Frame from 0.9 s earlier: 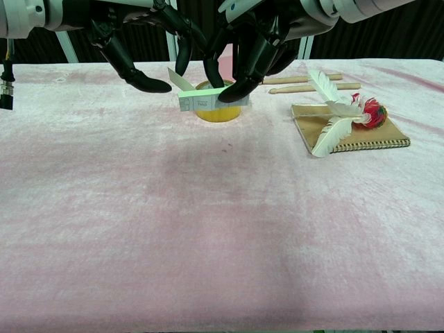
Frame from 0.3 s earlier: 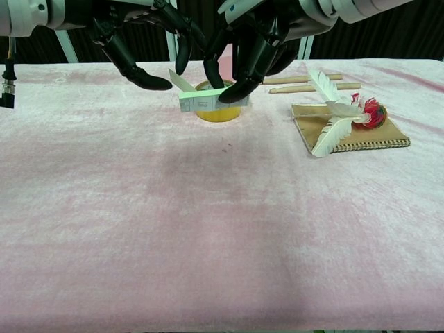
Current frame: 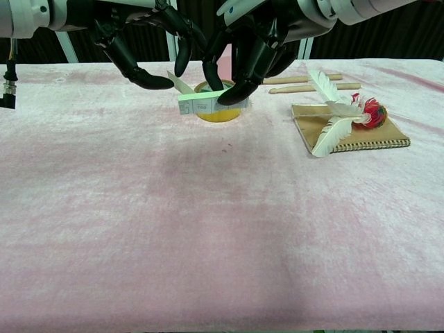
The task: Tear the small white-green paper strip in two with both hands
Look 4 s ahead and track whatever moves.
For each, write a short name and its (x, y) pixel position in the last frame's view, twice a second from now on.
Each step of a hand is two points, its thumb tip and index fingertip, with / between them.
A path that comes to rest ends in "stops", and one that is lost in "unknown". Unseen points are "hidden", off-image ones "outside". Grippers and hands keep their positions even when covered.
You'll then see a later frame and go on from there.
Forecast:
light green paper strip: (184, 87) (185, 89) (187, 87) (162, 90) (120, 110) (135, 164) (133, 179) (140, 185) (140, 185)
white-green sticky note pad: (213, 102) (212, 104) (217, 105) (250, 99) (291, 109) (287, 176) (292, 191) stops
left robot hand: (173, 85)/(178, 76) (179, 87)/(178, 81) (183, 86)/(180, 81) (154, 88)/(151, 83) (112, 109)/(109, 104) (123, 164)/(121, 159) (122, 183)/(142, 166) (108, 177)/(142, 119) (33, 103)/(74, 25)
right robot hand: (218, 101)/(219, 90) (218, 103)/(219, 92) (223, 106)/(223, 95) (255, 99)/(255, 88) (295, 110)/(294, 100) (291, 178)/(292, 169) (297, 189)/(294, 183) (314, 192)/(285, 145) (425, 125)/(388, 69)

